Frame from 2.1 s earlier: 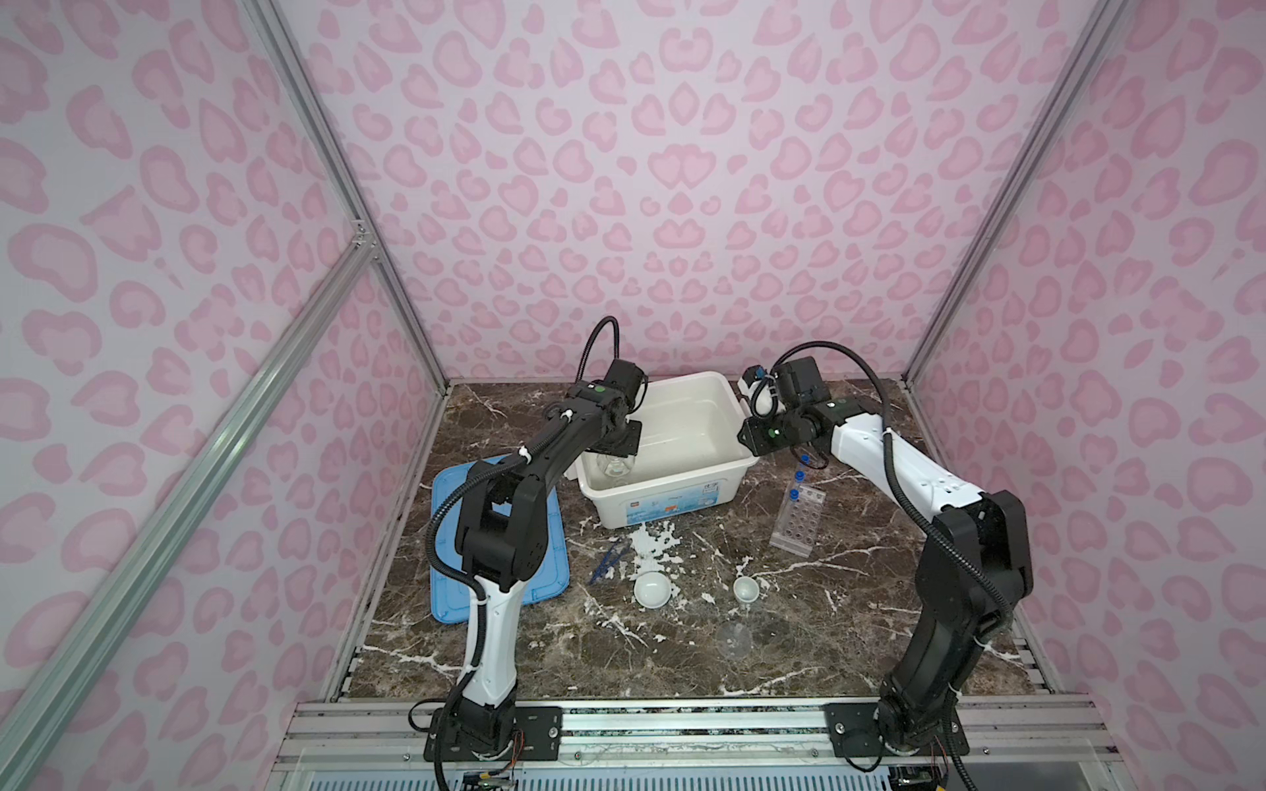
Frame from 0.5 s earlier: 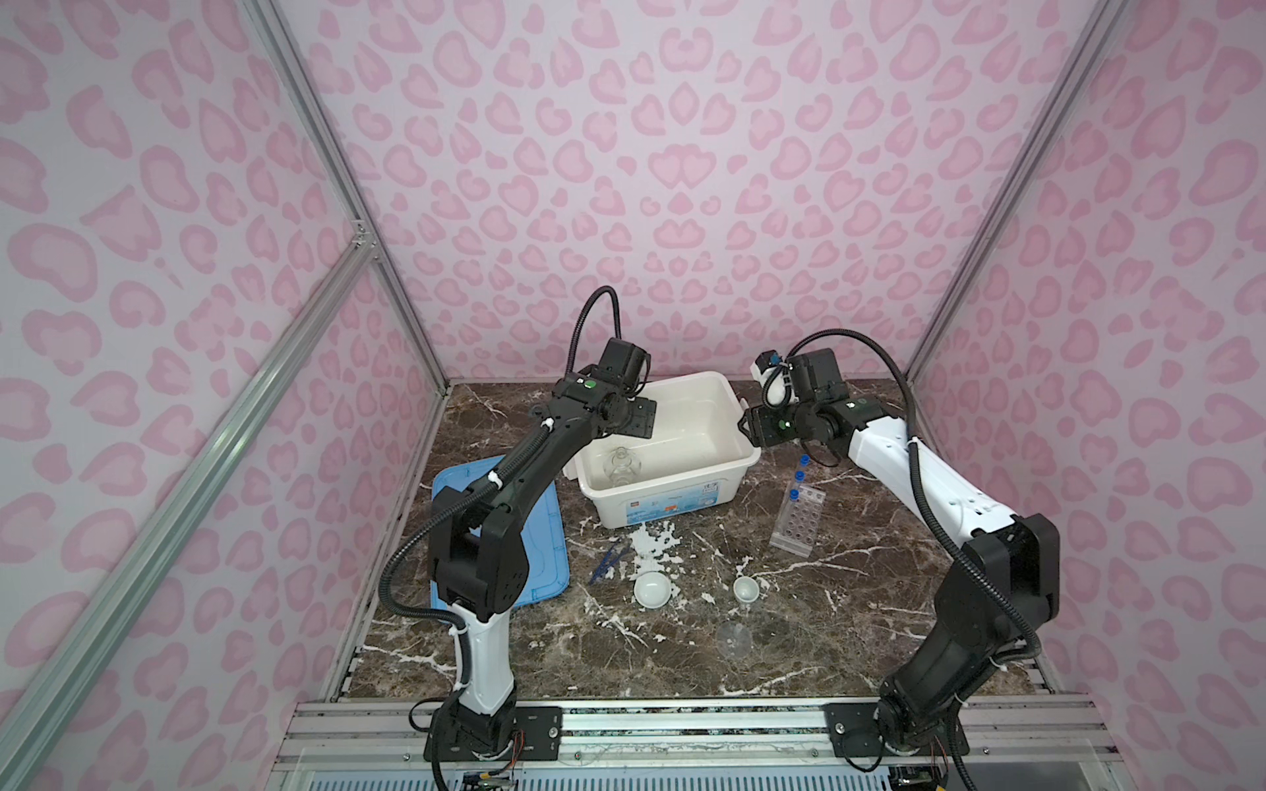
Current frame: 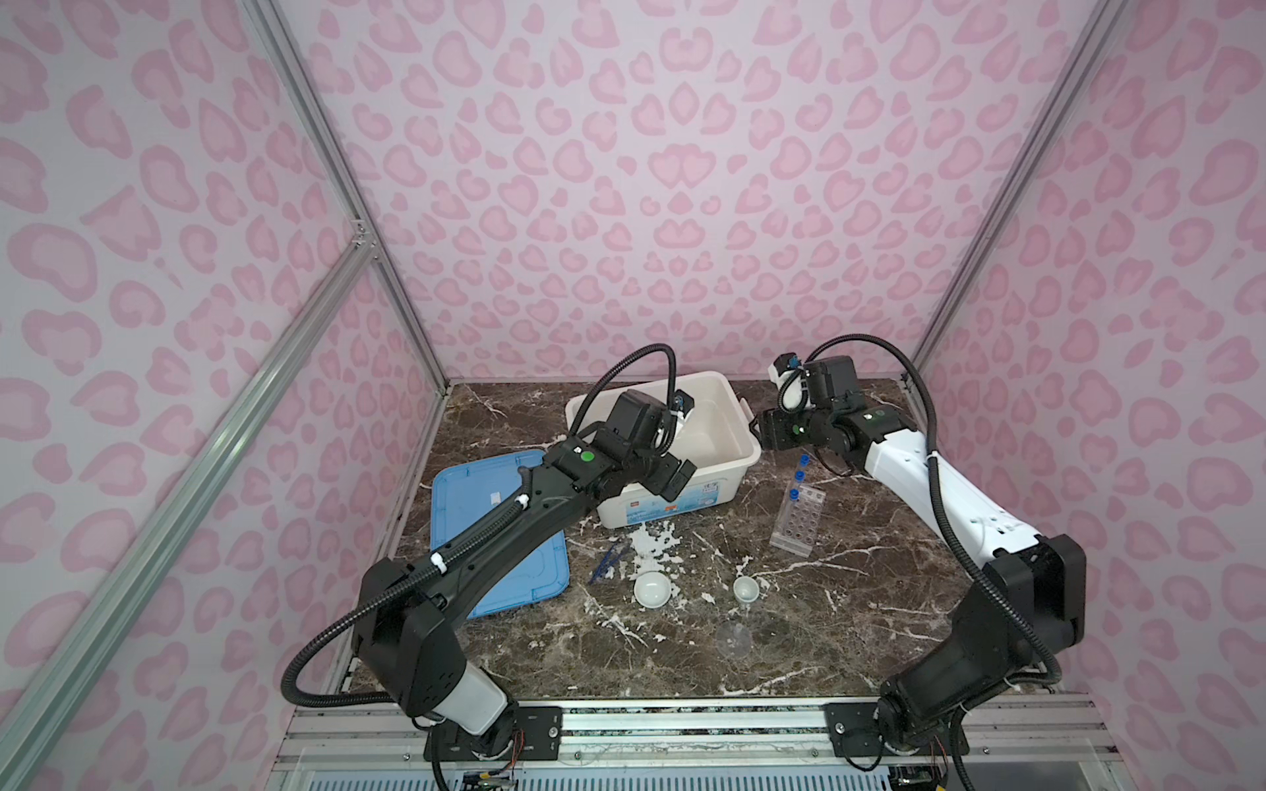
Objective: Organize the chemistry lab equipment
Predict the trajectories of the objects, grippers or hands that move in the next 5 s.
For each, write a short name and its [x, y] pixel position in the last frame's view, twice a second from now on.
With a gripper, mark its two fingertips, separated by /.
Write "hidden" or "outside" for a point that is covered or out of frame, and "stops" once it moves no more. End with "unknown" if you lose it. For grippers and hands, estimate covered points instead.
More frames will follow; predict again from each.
robot's left gripper: [647, 436]/[689, 470] [712, 540]/[733, 587] [733, 600]/[744, 630] [740, 613]/[748, 636] [738, 618]/[745, 636] [734, 619]/[737, 629] [723, 609]/[726, 618] [697, 578]/[702, 586] [693, 558]/[705, 576] [690, 559]/[703, 577] [683, 562]/[698, 582]

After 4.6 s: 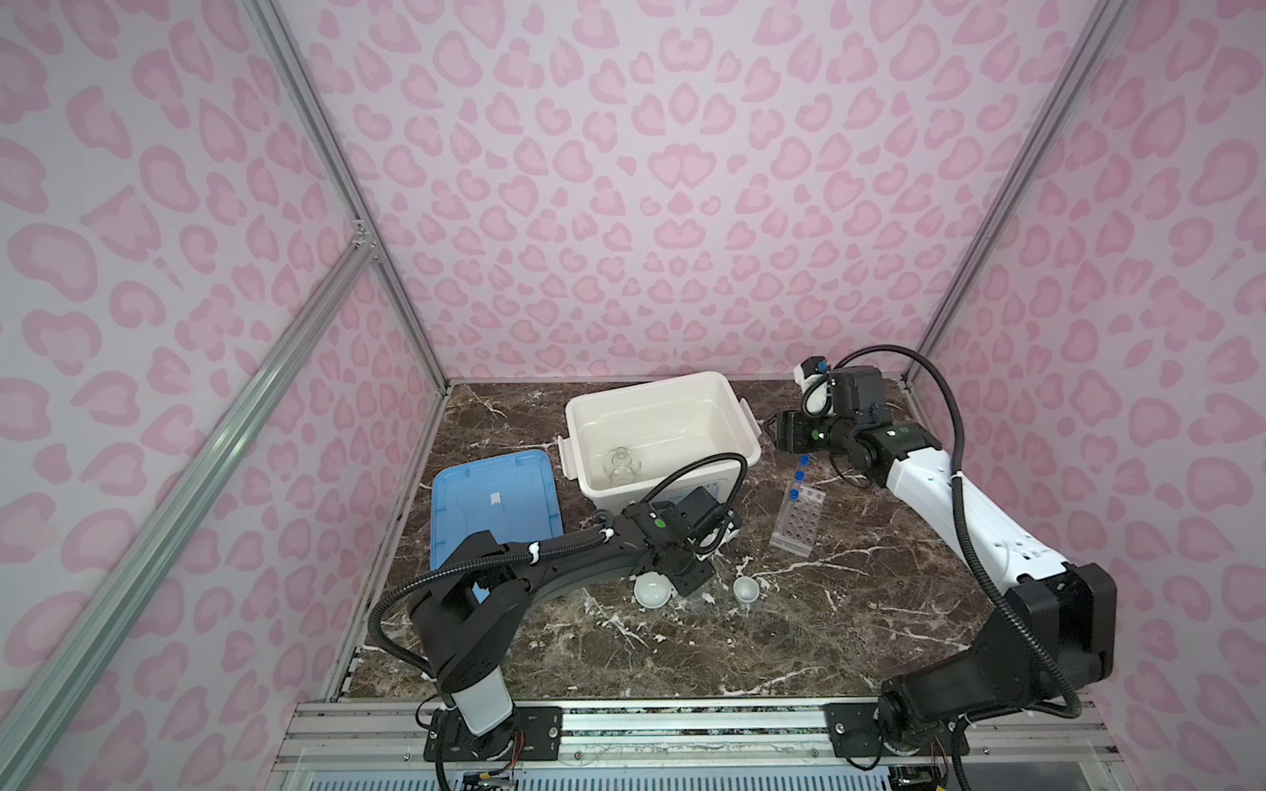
robot's left gripper: [687, 559]/[701, 578] [684, 565]/[697, 584] [684, 567]/[695, 582] [687, 569]/[695, 581] [688, 571]/[694, 580] [685, 568]/[696, 584] [686, 571]/[693, 579] [691, 565]/[695, 570] [704, 533]/[708, 539] [688, 474]/[693, 478] [649, 426]/[654, 430]

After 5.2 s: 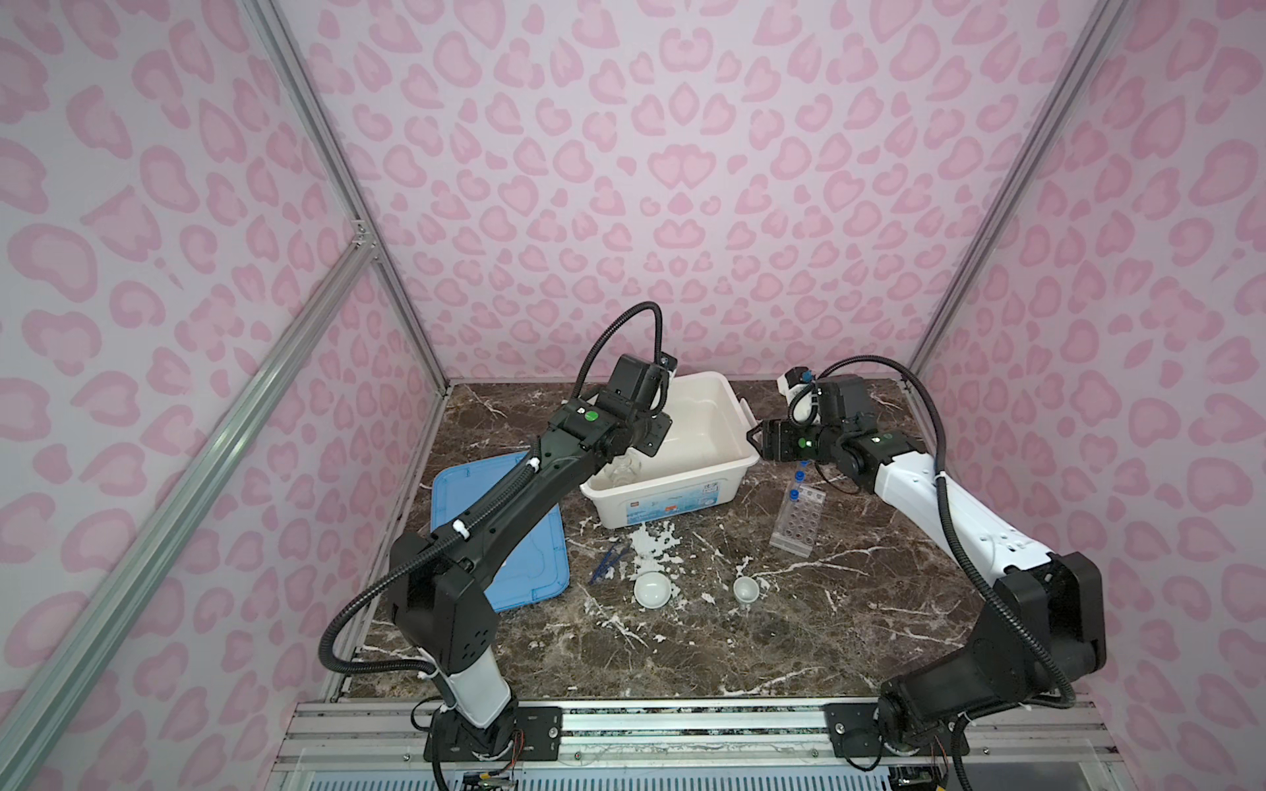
robot's left gripper: [646, 417]/[652, 420] [656, 427]/[661, 429] [655, 434]/[660, 437] [657, 434]/[662, 436] [656, 442]/[662, 445] [649, 431]/[676, 441] [634, 390]/[683, 405] [563, 441]/[618, 442] [533, 490]/[587, 483] [522, 509]/[576, 499] [521, 514]/[574, 503]
robot's right gripper: [748, 436]/[778, 433] [744, 437]/[774, 435] [745, 438]/[775, 436] [746, 437]/[776, 435] [747, 436]/[778, 433] [756, 433]/[787, 429] [741, 476]/[777, 462] [731, 567]/[772, 544] [731, 590]/[772, 572] [733, 594]/[766, 581] [731, 598]/[759, 585]

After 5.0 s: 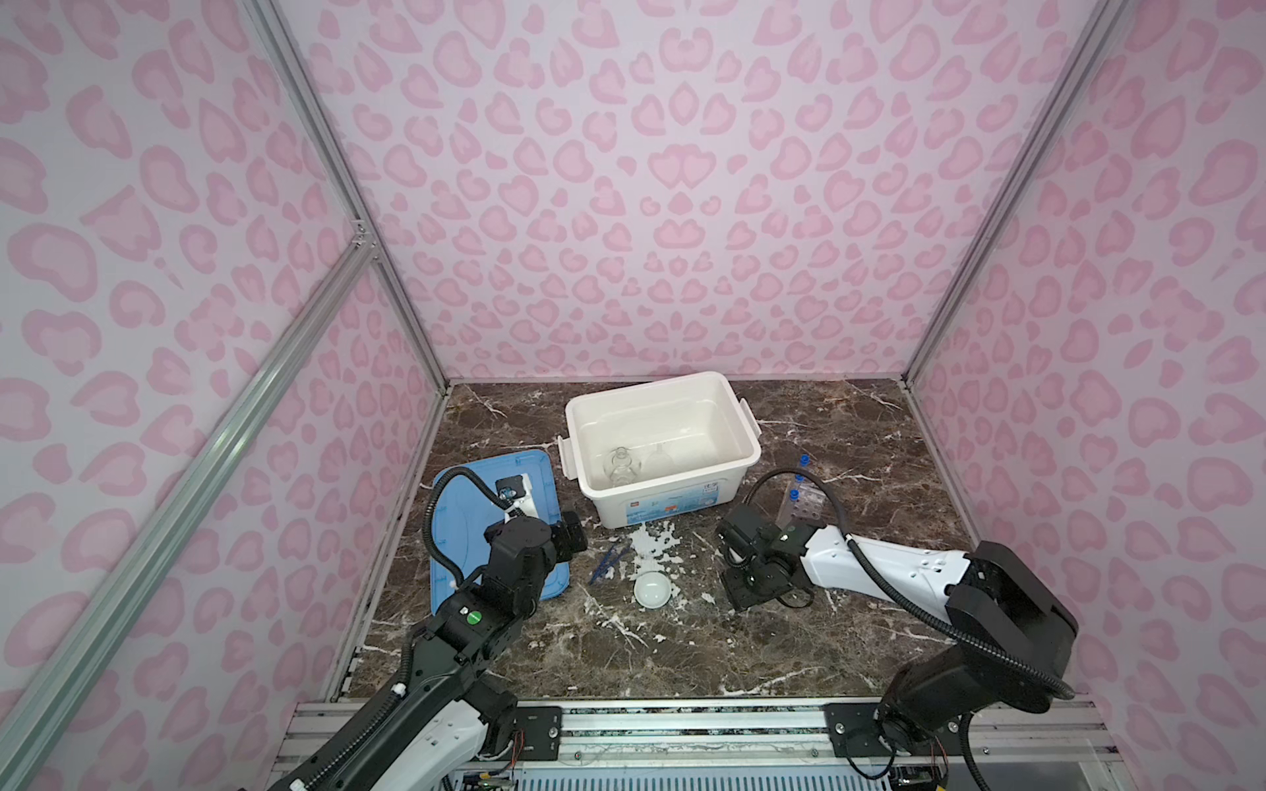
robot's left gripper: [521, 514]/[574, 503] [521, 516]/[573, 505] [521, 519]/[573, 508] [523, 525]/[575, 514] [534, 536]/[586, 528] [556, 547]/[607, 547] [584, 558]/[630, 567] [611, 566]/[654, 584] [619, 567]/[661, 586] [606, 573]/[650, 588] [603, 583]/[647, 596]
robot's right gripper: [731, 598]/[759, 585] [735, 597]/[755, 588] [734, 593]/[753, 585] [726, 579]/[745, 570] [701, 519]/[719, 510] [695, 442]/[714, 433] [681, 434]/[699, 425] [685, 456]/[701, 448] [686, 469]/[701, 461] [685, 479]/[700, 471] [688, 487]/[703, 479]

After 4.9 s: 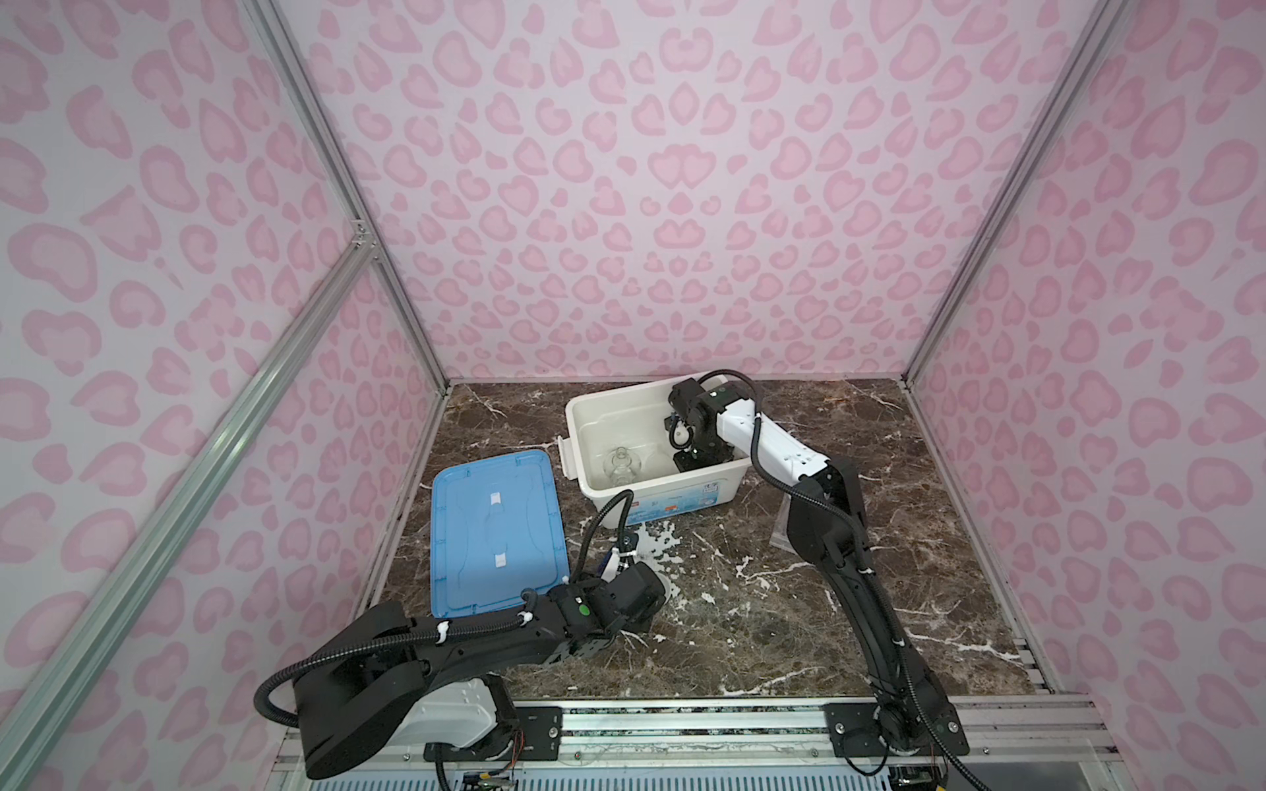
robot's left gripper: [601, 582]/[646, 595] [609, 587]/[652, 600] [616, 589]/[656, 601] [626, 593]/[650, 600] [637, 588]/[655, 593] [627, 583]/[665, 594] [639, 574]/[680, 592] [639, 581]/[678, 601] stops
robot's right gripper: [688, 486]/[703, 478] [689, 489]/[704, 481] [686, 488]/[707, 477] [684, 477]/[708, 464] [684, 471]/[708, 458] stops

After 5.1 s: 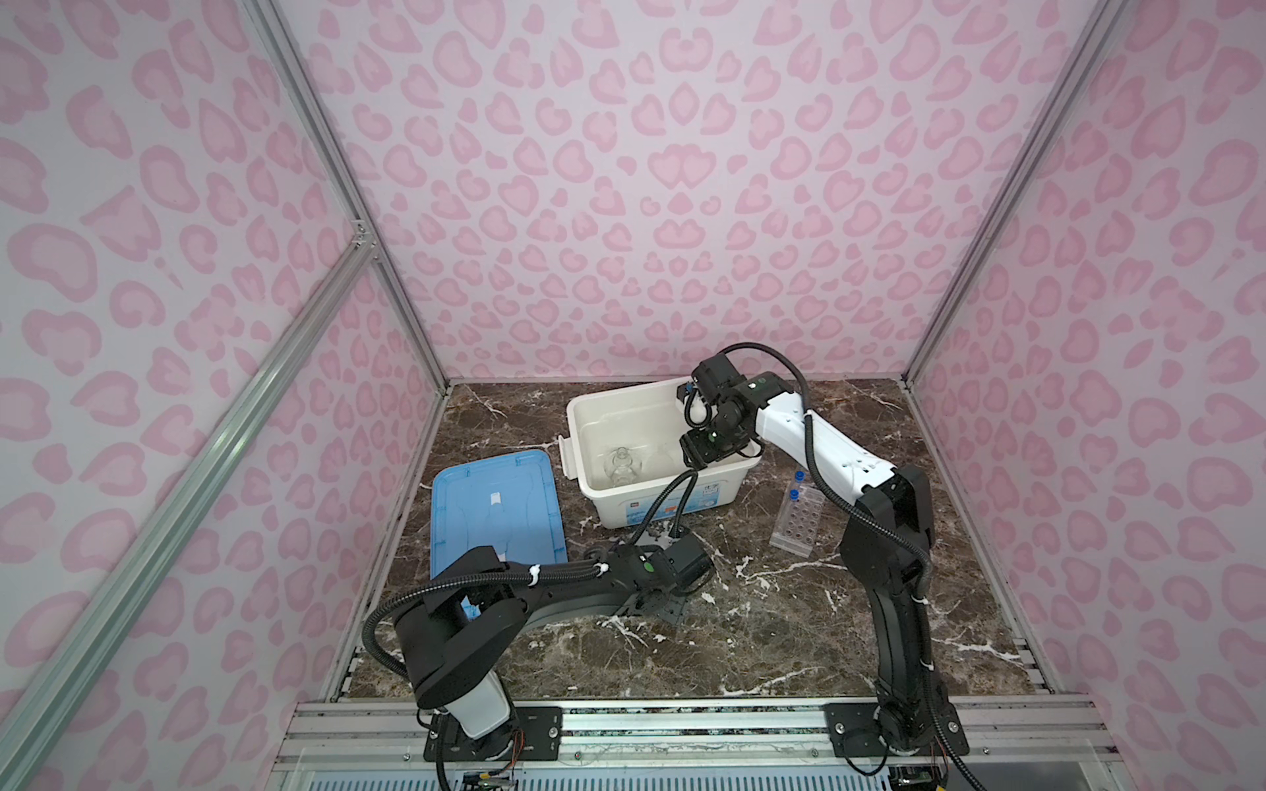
robot's left gripper: [642, 585]/[677, 601] [644, 584]/[678, 600] [647, 584]/[678, 599] [650, 575]/[683, 589] [652, 536]/[687, 550] [649, 464]/[685, 475] [666, 429]/[698, 438] [675, 436]/[703, 448] [665, 449]/[691, 461] stops
robot's right gripper: [687, 463]/[713, 450] [689, 463]/[715, 451] [689, 461]/[715, 449] [700, 443]/[728, 432] [738, 448]/[769, 438] [746, 457]/[776, 450] [741, 454]/[767, 450] stops

